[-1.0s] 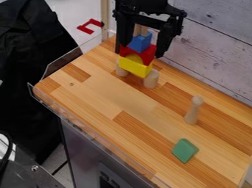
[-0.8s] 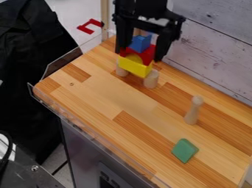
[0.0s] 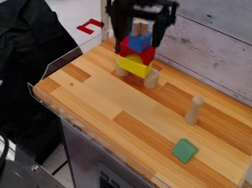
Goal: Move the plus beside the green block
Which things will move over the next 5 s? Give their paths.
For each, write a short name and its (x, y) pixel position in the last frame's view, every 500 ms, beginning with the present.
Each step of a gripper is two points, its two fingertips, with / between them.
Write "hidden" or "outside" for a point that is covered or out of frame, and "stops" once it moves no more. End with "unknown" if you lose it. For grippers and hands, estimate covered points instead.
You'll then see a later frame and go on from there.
wooden plus-shaped block: (140, 27) (140, 27) (140, 27) (140, 27) (140, 27) (141, 27) (143, 27) (140, 27) (132, 21) (130, 38) (138, 75)
black robot gripper: (120, 41)/(155, 47) (118, 23)/(154, 29) (119, 17)/(156, 22) (119, 19)/(154, 23) (118, 21)/(153, 24) (123, 26)/(155, 29) (133, 35)/(153, 36) (130, 36)/(150, 37) (121, 30)/(143, 31) (118, 45)/(141, 48) (126, 81)/(148, 86)

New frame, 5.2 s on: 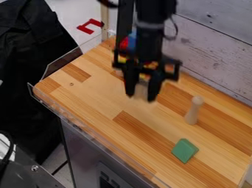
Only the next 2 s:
wooden plus-shaped block: (141, 90) (153, 113) (161, 122) (161, 125) (159, 126)
black robot gripper: (130, 97)/(151, 102) (142, 119)/(160, 126) (150, 128)/(167, 136) (151, 130)/(167, 138) (146, 127)/(169, 137)

